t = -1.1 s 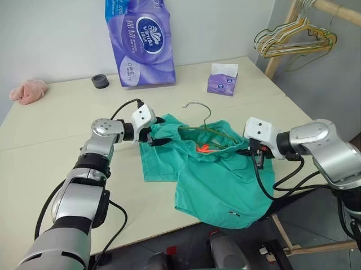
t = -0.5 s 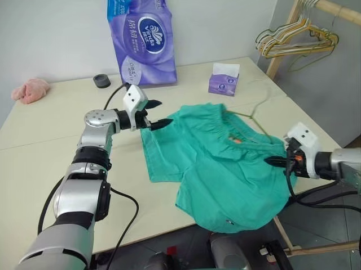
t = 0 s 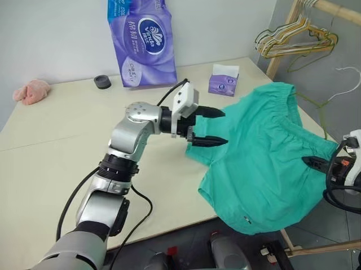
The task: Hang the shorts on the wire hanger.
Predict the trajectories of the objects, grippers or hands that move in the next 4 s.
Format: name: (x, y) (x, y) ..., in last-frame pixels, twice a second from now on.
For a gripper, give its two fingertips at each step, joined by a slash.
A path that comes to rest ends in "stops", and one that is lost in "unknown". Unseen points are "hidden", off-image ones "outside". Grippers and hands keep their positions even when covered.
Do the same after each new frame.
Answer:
green shorts: (266, 161) (315, 144) (345, 132) (347, 138) (349, 144) (351, 150) (351, 150) (348, 152) (350, 157)
left gripper: (228, 141)/(226, 115) (267, 134)/(261, 103) (317, 110)/(310, 71) (331, 106)/(321, 67) (345, 102)/(332, 63) (355, 98)/(340, 59) (326, 97)/(312, 63) (264, 79)/(243, 59) (152, 122)/(129, 121)
right gripper: (302, 159)/(303, 157) outside outside outside outside outside outside (340, 63)/(360, 65) (255, 114)/(283, 106)

